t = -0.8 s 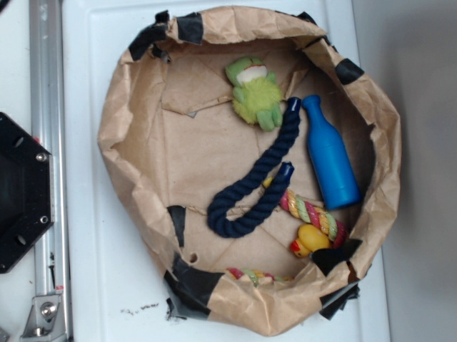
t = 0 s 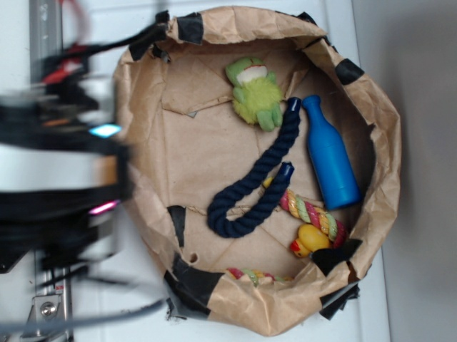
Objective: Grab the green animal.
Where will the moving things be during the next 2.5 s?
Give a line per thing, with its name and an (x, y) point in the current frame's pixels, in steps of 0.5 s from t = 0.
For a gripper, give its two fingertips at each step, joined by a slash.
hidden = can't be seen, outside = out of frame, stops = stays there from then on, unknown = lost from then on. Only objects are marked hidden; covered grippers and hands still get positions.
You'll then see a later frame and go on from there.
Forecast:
green plush frog: (255, 94) (255, 94) (255, 94) hidden (213, 75) hidden
black robot gripper: (111, 130)/(111, 207) (197, 93)/(200, 175) (258, 62)/(266, 129) (259, 53)/(270, 102) (253, 66)/(262, 120) (261, 93)/(264, 160)

